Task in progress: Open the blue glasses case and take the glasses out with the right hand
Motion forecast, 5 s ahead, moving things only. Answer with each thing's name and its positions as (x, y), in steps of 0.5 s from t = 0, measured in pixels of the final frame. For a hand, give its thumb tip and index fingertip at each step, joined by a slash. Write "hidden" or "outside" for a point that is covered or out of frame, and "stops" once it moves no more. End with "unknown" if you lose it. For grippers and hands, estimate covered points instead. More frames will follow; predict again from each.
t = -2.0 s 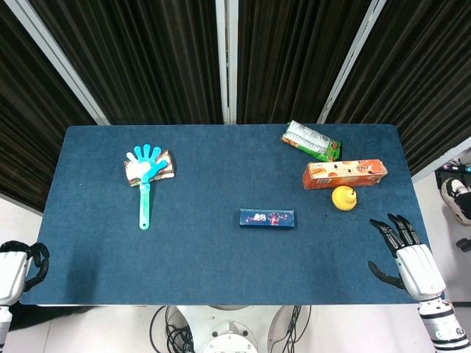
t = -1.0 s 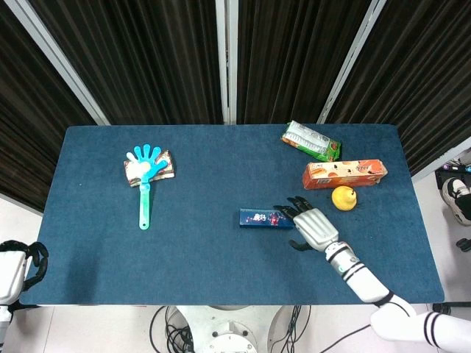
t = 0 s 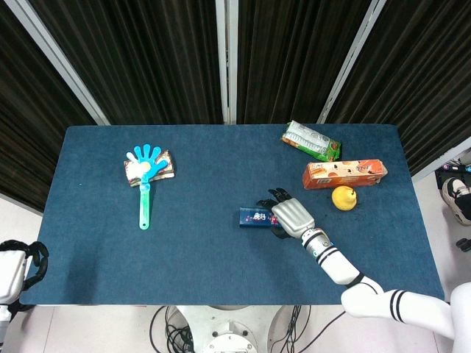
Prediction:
blue glasses case: (266, 218) (266, 217) (266, 211) (266, 207) (266, 207) (262, 223) (255, 239) (252, 242) (251, 242) (246, 242) (242, 237)
thin-framed glasses: hidden hidden (268, 218) (268, 218) (267, 218) (256, 229) (243, 238) (240, 239) (239, 238) (234, 236) (233, 228)
right hand: (272, 228)/(257, 203) (269, 224)/(257, 207) (269, 207)/(256, 188) (282, 210)/(268, 187) (292, 225)/(276, 203) (270, 242)/(250, 222) (236, 244)/(213, 225) (235, 242)/(210, 218) (236, 241)/(212, 218) (228, 237)/(208, 216) (233, 222)/(220, 205)

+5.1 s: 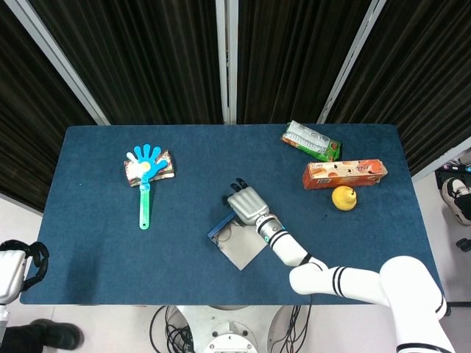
blue glasses case: (241, 235) (258, 224) (258, 225) (258, 225) (257, 224) (258, 223) (254, 215) stops
thin-framed glasses: (233, 226) (253, 211) (252, 213) (252, 213) (252, 212) (252, 211) (249, 205) (254, 221) (260, 237) stops
left hand: (46, 258)/(38, 265) (46, 258)/(38, 265) (46, 258)/(38, 265) (46, 258)/(38, 265) (46, 258)/(38, 265) (46, 258)/(38, 265) (46, 258)/(38, 265) (47, 260)/(38, 267) (48, 266)/(39, 272) stops
right hand: (235, 218)/(224, 201) (261, 206)/(253, 189) (255, 213)/(244, 194) (254, 210)/(245, 196) (252, 208)/(246, 197) (252, 207)/(245, 197) (250, 201)/(244, 190) (250, 199)/(244, 190) (250, 209)/(242, 193) (253, 227)/(242, 204) (261, 238)/(254, 227)

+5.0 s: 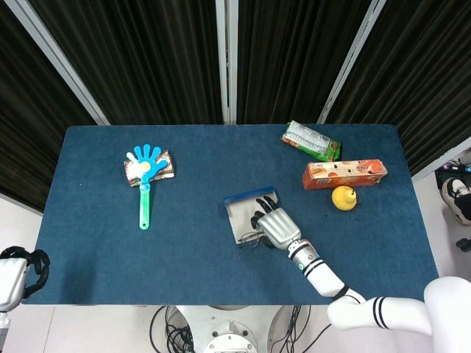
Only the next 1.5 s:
thin-framed glasses: (260, 238) (261, 238) (233, 252) (217, 257)
right hand: (261, 238)/(254, 227) (261, 238)/(257, 232) (234, 249)/(229, 242) (220, 254)/(196, 231)

